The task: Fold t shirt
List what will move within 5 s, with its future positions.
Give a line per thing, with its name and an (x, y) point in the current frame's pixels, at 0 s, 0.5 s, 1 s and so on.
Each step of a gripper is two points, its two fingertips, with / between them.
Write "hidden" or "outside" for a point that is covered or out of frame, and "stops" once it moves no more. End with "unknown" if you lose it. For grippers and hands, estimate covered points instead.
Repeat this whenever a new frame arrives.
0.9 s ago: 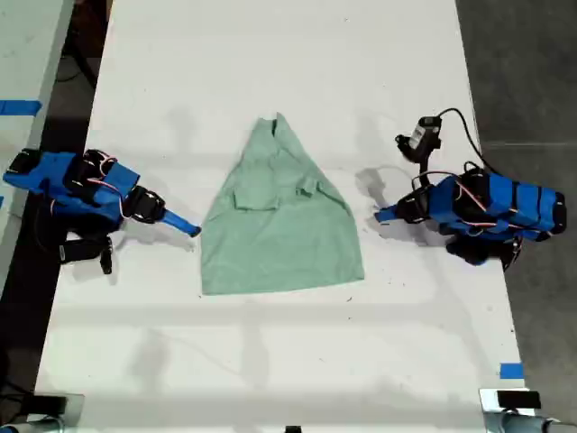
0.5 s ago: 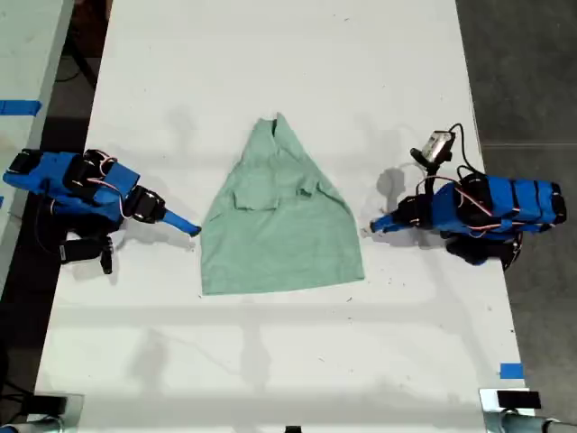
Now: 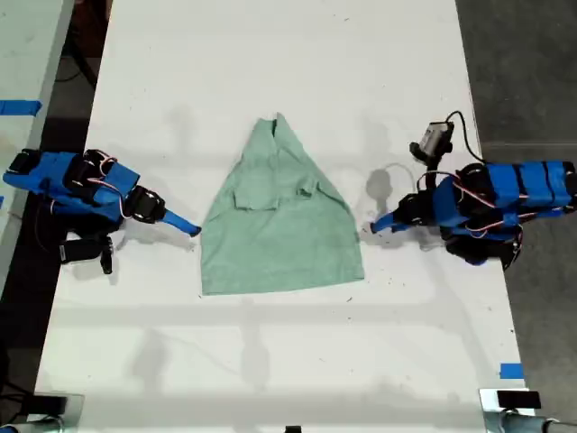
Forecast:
robot's right gripper: (393, 230)/(380, 228) (374, 247)/(355, 249) (374, 245)/(373, 245) (334, 238)/(333, 238) (316, 239)/(311, 240) (349, 233)/(328, 237) (356, 237)/(354, 237) (323, 238)/(322, 238) (308, 256)/(291, 263) (357, 230)/(335, 234) (387, 246)/(385, 246)

